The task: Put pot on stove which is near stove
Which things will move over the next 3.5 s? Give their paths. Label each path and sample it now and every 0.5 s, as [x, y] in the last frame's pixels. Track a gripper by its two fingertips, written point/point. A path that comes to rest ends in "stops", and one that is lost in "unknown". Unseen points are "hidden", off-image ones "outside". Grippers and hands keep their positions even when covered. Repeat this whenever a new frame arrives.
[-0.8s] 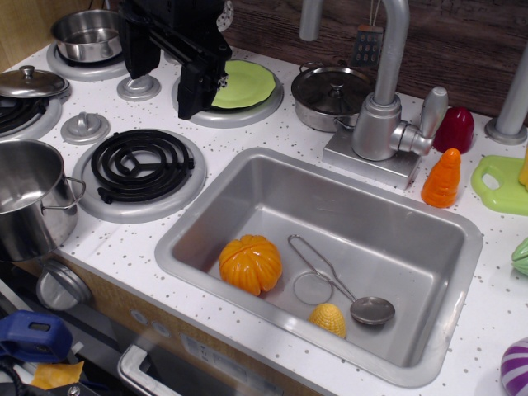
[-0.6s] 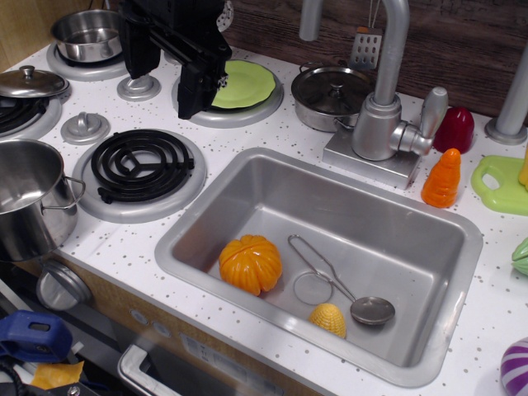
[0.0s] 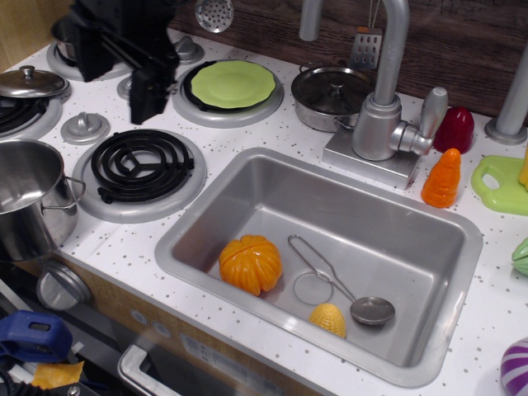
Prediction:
tall steel pot: [21, 200] [21, 200] [21, 200] [21, 200] [21, 200] [14, 200] [20, 165] [54, 117]
black robot gripper: [92, 79]/[139, 121] [30, 116]/[71, 158] [9, 159]/[28, 201] [0, 196]/[19, 237] [0, 218]/[34, 257] [10, 230]/[25, 246] [28, 189]/[40, 199] [65, 139]/[76, 148]

